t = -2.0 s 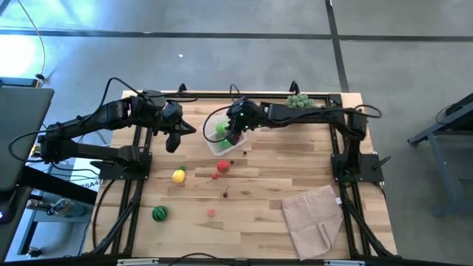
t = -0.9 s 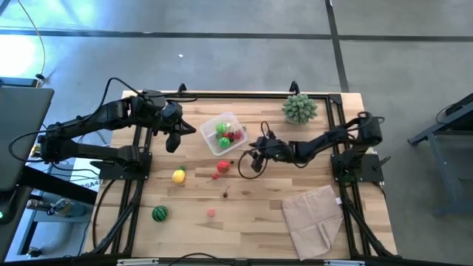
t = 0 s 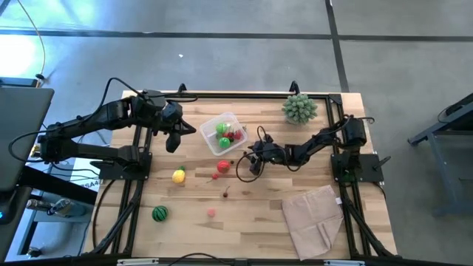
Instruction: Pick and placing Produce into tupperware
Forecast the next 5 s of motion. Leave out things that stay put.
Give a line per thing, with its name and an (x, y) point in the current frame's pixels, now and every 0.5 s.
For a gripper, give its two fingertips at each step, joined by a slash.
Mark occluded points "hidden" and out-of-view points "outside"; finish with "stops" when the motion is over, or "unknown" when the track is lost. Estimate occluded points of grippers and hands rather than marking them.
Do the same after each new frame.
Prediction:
robot's right gripper: (243, 155)/(247, 148) (239, 156)/(243, 149) (242, 158)/(245, 152) (243, 159)/(246, 154) (244, 158)/(246, 155) (244, 157)/(246, 155) (240, 151)/(242, 149) (230, 130)/(232, 128) (227, 133)/(228, 132) (227, 132)/(229, 129) (226, 126)/(229, 121)

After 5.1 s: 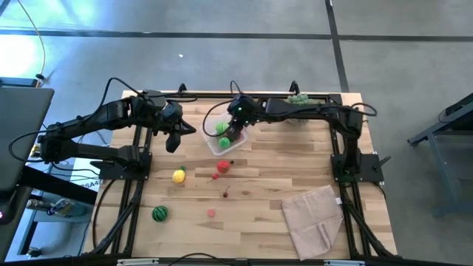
dark cherry: (232, 162) (232, 162) (232, 162) (232, 162) (232, 162) (232, 162) (232, 162) (232, 162) (232, 160) (233, 135) hidden
robot's right gripper: (228, 124)/(232, 119) (239, 145)/(242, 139) (239, 160)/(241, 154) (234, 166)/(236, 160) (232, 166)/(234, 160) (229, 166)/(231, 160) (230, 166)/(231, 161) (231, 165)/(232, 162) (231, 163)/(231, 161) (232, 136)/(233, 134) (229, 126)/(230, 124)

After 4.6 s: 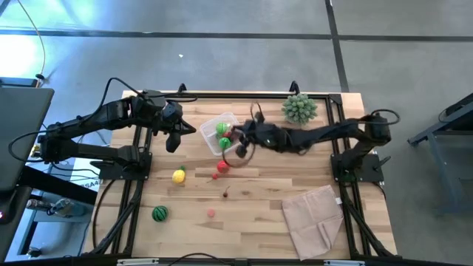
robot's right gripper: (231, 129)/(233, 127) (228, 128)/(229, 127) (227, 133)/(229, 131) (226, 133)/(229, 129) (224, 126)/(227, 120) (233, 147)/(236, 141) (234, 186)/(234, 180) (226, 199)/(225, 193) stops

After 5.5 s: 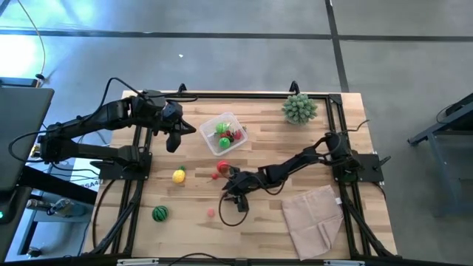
dark cherry with stem: (225, 194) (225, 194) (225, 194) (225, 194) (222, 190) (219, 187) (221, 166) (227, 134) hidden hidden hidden
robot's right gripper: (224, 200)/(222, 191) (225, 200)/(224, 191) (225, 198)/(224, 192) (224, 198)/(223, 192) (224, 198)/(223, 193) (222, 195)/(221, 192) (217, 151)/(218, 147) (229, 129)/(230, 126) (226, 136)/(227, 133) (225, 136)/(227, 132) (222, 136)/(225, 129)

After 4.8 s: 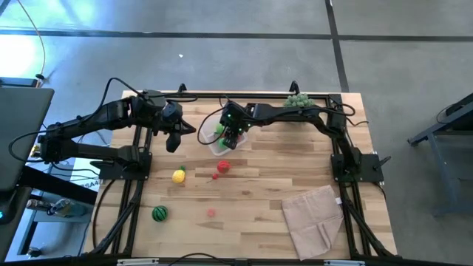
large red fruit: (223, 166) (223, 166) (223, 166) (223, 166) (223, 166) (223, 166) (221, 168) (220, 169) (219, 170) (217, 171) (217, 154)
robot's right gripper: (224, 138)/(227, 131) (220, 135)/(223, 127) (230, 158)/(232, 150) (226, 171)/(230, 163) (225, 175)/(229, 164) (224, 173)/(228, 162) (219, 174)/(223, 162) (215, 176)/(219, 164) (215, 175)/(218, 164) (215, 175)/(217, 165) (211, 168)/(214, 157)

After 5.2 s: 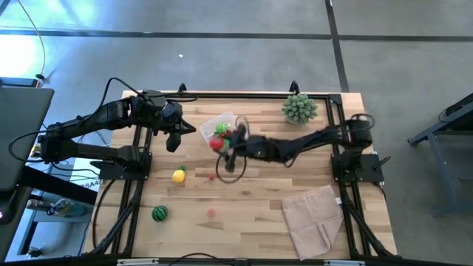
large red fruit: (217, 143) (228, 127) (226, 130) (225, 133) (223, 135) stops
robot's right gripper: (213, 150)/(217, 138) (227, 128)/(233, 119) (226, 137)/(230, 129) (223, 137)/(228, 128) (222, 137)/(227, 127) (217, 141)/(219, 129) (213, 165)/(216, 151) (215, 184)/(216, 171) stops

